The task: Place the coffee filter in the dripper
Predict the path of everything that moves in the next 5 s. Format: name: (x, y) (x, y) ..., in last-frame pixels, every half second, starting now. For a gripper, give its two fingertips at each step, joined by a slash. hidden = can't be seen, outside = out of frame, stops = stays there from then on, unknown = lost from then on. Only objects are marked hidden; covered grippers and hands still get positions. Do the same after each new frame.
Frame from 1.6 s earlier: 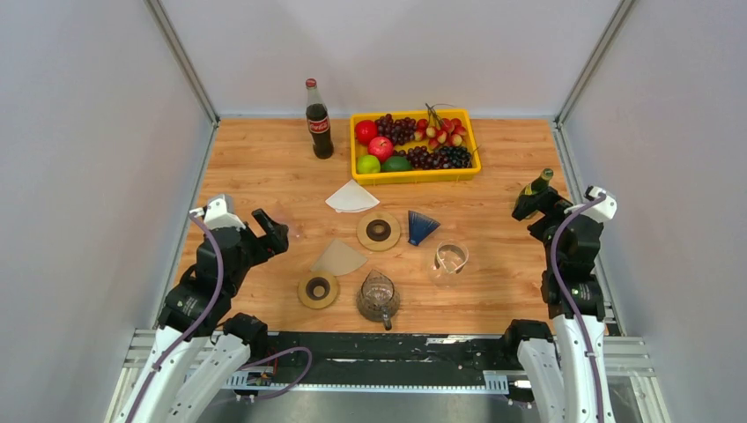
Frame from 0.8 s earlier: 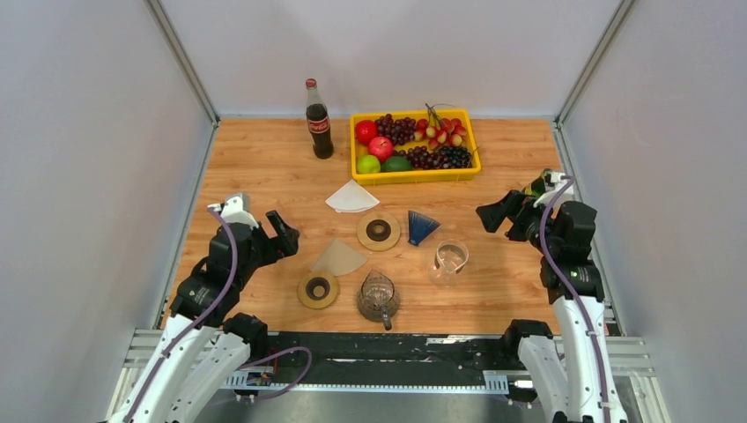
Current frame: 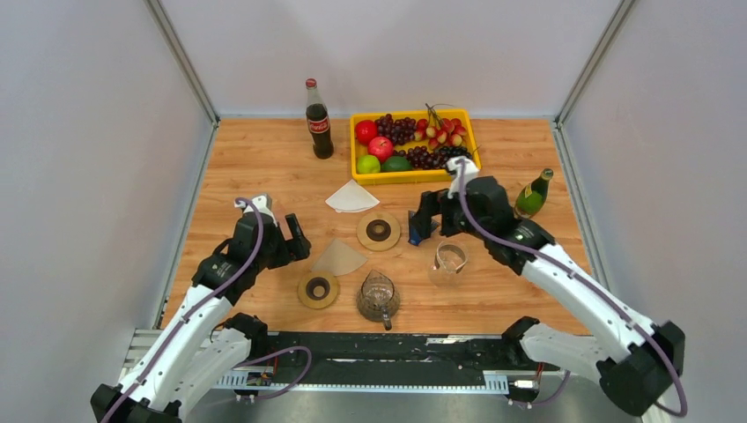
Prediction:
robot's left gripper: (277, 253)/(308, 244) (281, 254)/(311, 245) (282, 255)/(313, 247) (283, 254)/(313, 246) (283, 254)/(313, 246) (283, 253)/(313, 245) (282, 252)/(313, 244) (303, 237)/(330, 231) (346, 223)/(361, 217) (358, 222)/(364, 220) (362, 217)/(362, 217)
robot's right gripper: (410, 221)/(441, 212) (372, 222)/(400, 211) (378, 223)/(393, 215) (380, 222)/(392, 216) (382, 227)/(393, 222) (385, 225)/(390, 223) (386, 218)/(387, 218) (383, 212)/(383, 212) (381, 216)/(382, 216) (379, 218)/(380, 218) (374, 218)/(393, 209)

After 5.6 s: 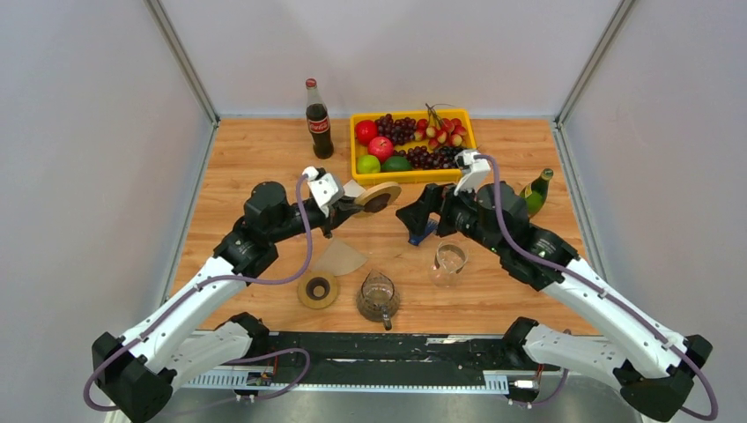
wooden ring holder: (376, 200) (383, 194) (391, 193) (399, 197) (403, 193) (422, 202) (440, 211) (447, 233) (450, 239) (453, 244) (452, 246)
robot's left gripper: (361, 204)/(362, 204) (372, 201)/(372, 202) (375, 200)/(375, 202) (384, 203)/(384, 205) (390, 196)/(388, 212) (389, 182)/(392, 225) (352, 176)/(379, 196) (346, 203)/(373, 210) (347, 217)/(374, 225) (346, 221)/(373, 228) (342, 222)/(369, 230)
robot's right gripper: (398, 211)/(429, 205) (425, 197)/(448, 212) (417, 190)/(428, 209) (412, 191)/(416, 204) (416, 192)/(416, 194) (424, 194)/(425, 195) (452, 210)/(453, 211) (457, 230)/(458, 231) (464, 238)/(465, 239) stops

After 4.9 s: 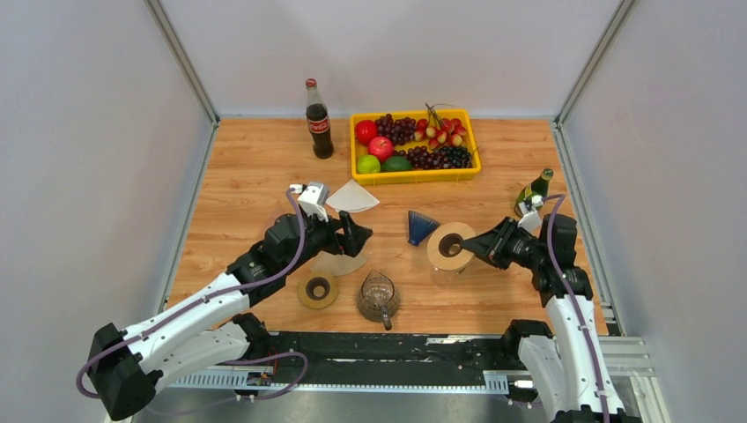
robot's left gripper: (344, 222)/(371, 230) (337, 223)/(365, 230) (336, 224)/(365, 231) (337, 226)/(365, 232) (330, 229)/(359, 234) (319, 236)/(350, 239) (319, 237)/(349, 240) (320, 241)/(350, 245) (314, 246)/(343, 249) stops
robot's right gripper: (461, 243)/(463, 245) (462, 243)/(466, 248) (463, 241)/(470, 248) (467, 243)/(478, 252) (470, 231)/(494, 246) (477, 216)/(504, 225) (456, 211)/(481, 211) (414, 208)/(438, 197) (409, 214)/(427, 206) (406, 228)/(417, 223) (408, 225)/(409, 225)

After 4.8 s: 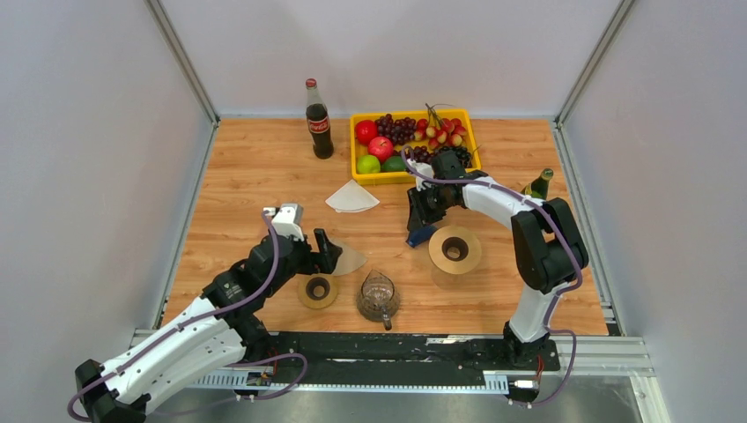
blue cone dripper: (420, 229) (420, 219) (432, 209) (457, 232) (459, 239) (460, 239) (461, 238) (464, 237) (465, 236) (464, 235) (457, 234)
robot's left gripper: (310, 246)/(340, 248) (309, 245)/(339, 247) (310, 245)/(340, 247) (315, 246)/(344, 248) (315, 246)/(345, 249) (315, 246)/(344, 249) (314, 245)/(344, 248) (319, 242)/(348, 246) (335, 233)/(363, 239) (342, 233)/(370, 240) (350, 232)/(377, 240)
robot's right gripper: (409, 228)/(413, 226) (404, 216)/(406, 216) (428, 205)/(430, 204) (445, 231)/(446, 230) (447, 239)/(448, 238) (448, 240)/(451, 238) (437, 247)/(453, 237) (434, 232)/(470, 216) (482, 207)/(519, 217) (469, 230)/(490, 237) (466, 232)/(475, 235)

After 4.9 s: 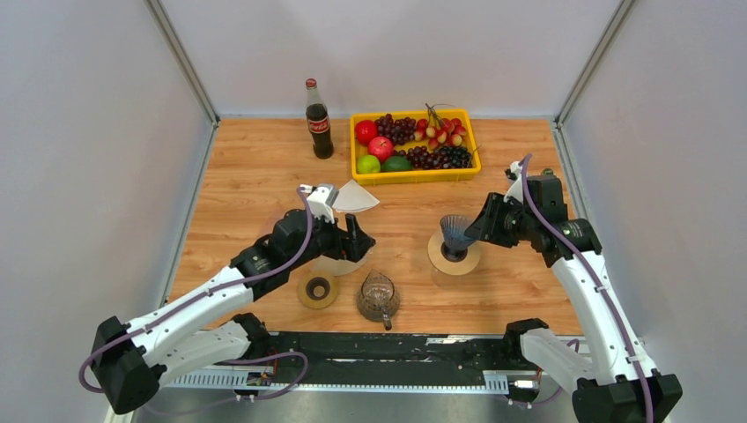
robot's left gripper: (347, 233)/(374, 240) (388, 216)/(410, 225) (416, 227)/(434, 234) (437, 224)/(452, 230) (443, 235)/(449, 238) (444, 234)/(448, 236) (443, 235)/(447, 236) (445, 232)/(448, 233) (450, 230)/(452, 231) (449, 237)/(458, 241) (432, 221)/(461, 235)

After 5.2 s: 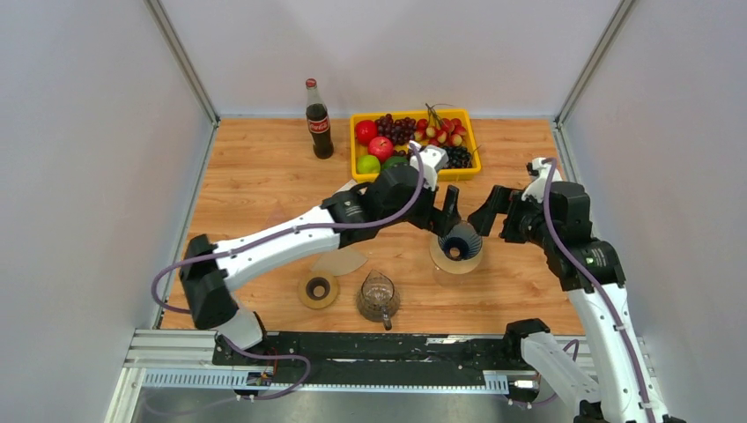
robot's left gripper: (429, 203)/(459, 219) (363, 196)/(397, 204) (322, 219)/(354, 219) (292, 226)/(325, 220) (261, 247)/(294, 235) (257, 255)/(289, 242) (256, 255)/(289, 243) (256, 255)/(289, 243) (257, 256)/(289, 244) (276, 248)/(306, 238) (303, 240)/(331, 230)
robot's right gripper: (470, 217)/(503, 221) (479, 212)/(515, 215) (451, 209)/(485, 203) (384, 225)/(399, 192) (360, 226)/(358, 199) (359, 214)/(358, 197) (362, 205)/(361, 198) (361, 199)/(361, 199) (364, 191)/(364, 191) (362, 191)/(362, 191) (372, 214)/(372, 214)

